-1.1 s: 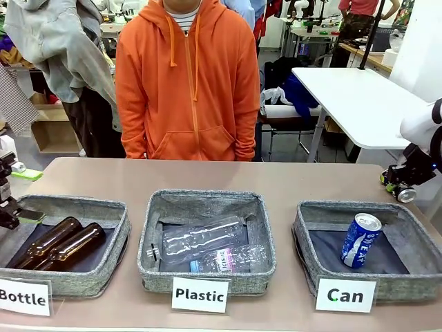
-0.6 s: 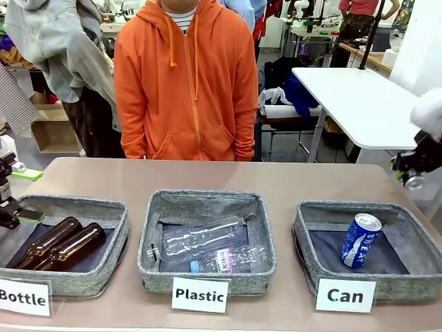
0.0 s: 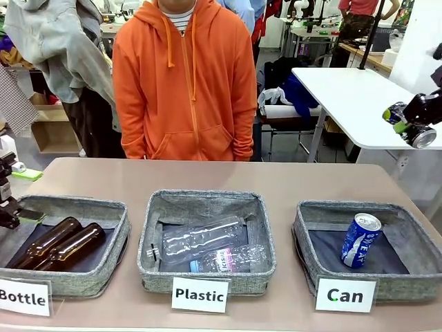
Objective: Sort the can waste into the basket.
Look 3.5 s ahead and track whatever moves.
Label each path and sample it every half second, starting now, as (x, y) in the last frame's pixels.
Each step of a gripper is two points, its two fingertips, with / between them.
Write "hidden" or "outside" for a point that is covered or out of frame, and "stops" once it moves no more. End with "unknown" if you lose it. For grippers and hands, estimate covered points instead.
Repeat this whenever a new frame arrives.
crushed black and green can: (410, 125) (405, 171) (416, 179) (408, 211) (400, 244) (397, 257) stops
robot's right gripper: (406, 133)/(397, 131) (401, 176)/(400, 178) (419, 183)/(425, 192) (416, 176)/(421, 186) (412, 173)/(418, 183) (382, 156)/(375, 136) (365, 133)/(365, 94) (361, 136)/(360, 97)

